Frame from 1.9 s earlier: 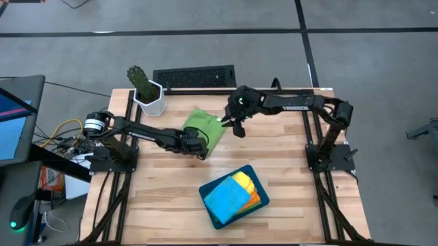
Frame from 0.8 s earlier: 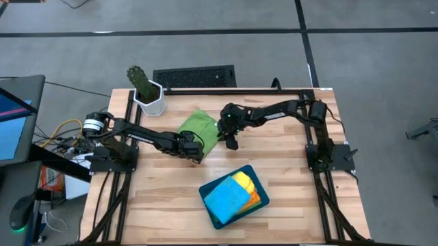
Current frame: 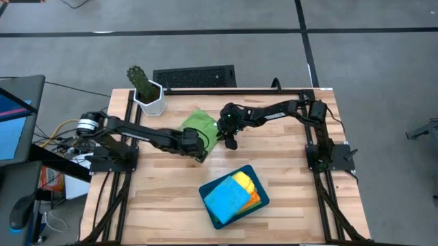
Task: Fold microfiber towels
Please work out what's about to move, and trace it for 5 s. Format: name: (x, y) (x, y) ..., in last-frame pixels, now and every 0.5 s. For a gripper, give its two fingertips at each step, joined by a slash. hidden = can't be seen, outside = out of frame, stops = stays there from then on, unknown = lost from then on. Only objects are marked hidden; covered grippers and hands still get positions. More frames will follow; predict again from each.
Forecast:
green microfiber towel: (201, 134) (200, 134) (200, 134) (200, 134) (199, 135) (198, 136) (200, 137) (201, 137) (203, 137) (206, 138) (209, 140)
robot's left gripper: (196, 148)/(196, 148) (195, 150)/(195, 150) (193, 149)/(200, 153) (188, 140)/(196, 144) (194, 149)/(198, 150) (194, 153)/(195, 154) (192, 149)/(193, 151) (175, 139)/(179, 140) (173, 137)/(179, 137) (183, 137)/(183, 137) (196, 139)/(196, 139)
robot's right gripper: (217, 140)/(217, 136) (212, 132)/(212, 128) (214, 136)/(215, 131) (214, 136)/(214, 131) (214, 136)/(215, 131) (213, 128)/(213, 123) (209, 124)/(210, 119) (206, 111)/(207, 106) (209, 114)/(209, 109) (211, 116)/(211, 112) (215, 114)/(215, 110)

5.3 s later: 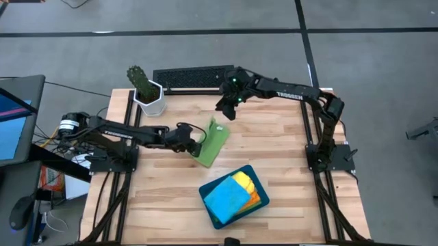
green microfiber towel: (211, 143) (214, 148) (215, 150) (216, 151) (216, 152) (216, 152) (215, 152) (210, 142) (206, 136) stops
robot's left gripper: (199, 145)/(199, 145) (209, 157)/(209, 157) (215, 163)/(216, 163) (219, 164)/(221, 166) (213, 156)/(217, 159) (207, 161)/(208, 164) (208, 166)/(208, 166) (195, 153)/(195, 153) (197, 134)/(197, 134) (205, 152)/(205, 152) (204, 147)/(204, 147)
robot's right gripper: (216, 110)/(216, 106) (214, 117)/(214, 112) (217, 135)/(217, 130) (223, 139)/(223, 134) (223, 136)/(224, 132) (224, 125)/(225, 121) stops

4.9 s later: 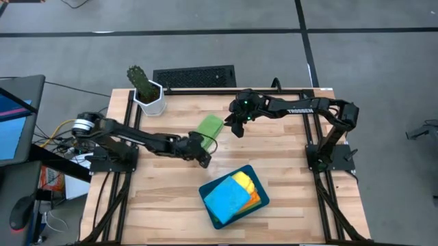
green microfiber towel: (207, 136) (205, 136) (204, 137) (205, 139) (205, 141) (203, 143) (204, 143) (207, 148) (208, 167) (210, 186) (207, 196)
robot's left gripper: (208, 154)/(208, 154) (201, 151)/(201, 151) (196, 160)/(196, 160) (199, 157)/(199, 157) (194, 152)/(194, 152) (191, 152)/(191, 152) (179, 143)/(179, 143) (167, 122)/(167, 122) (164, 118)/(164, 118) (166, 123)/(166, 123) (167, 125)/(167, 125)
robot's right gripper: (224, 125)/(225, 120) (224, 125)/(225, 120) (222, 122)/(223, 118) (214, 128)/(218, 121) (216, 133)/(220, 125) (220, 145)/(223, 140) (220, 136)/(221, 136) (211, 141)/(211, 140) (197, 161)/(197, 161) (209, 193)/(210, 193) (217, 198)/(217, 197)

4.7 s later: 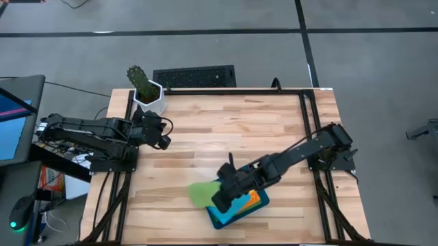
green microfiber towel: (210, 193) (205, 197) (216, 203) (223, 199) (230, 196) stops
robot's left gripper: (167, 124)/(167, 124) (167, 126)/(167, 126) (167, 126)/(167, 126) (168, 125)/(168, 125) (168, 125)/(168, 125) (169, 126)/(169, 126) (180, 124)/(180, 124) (150, 115)/(150, 115) (147, 139)/(147, 139) (169, 151)/(168, 152) (171, 150)/(171, 150)
robot's right gripper: (218, 196)/(218, 195) (206, 199)/(206, 199) (221, 205)/(221, 204) (234, 196)/(235, 195) (249, 189)/(249, 189) (245, 188)/(251, 183) (242, 167)/(247, 158) (284, 118)/(285, 105) (289, 130)/(287, 121) (276, 139)/(276, 131) (276, 140)/(276, 132)

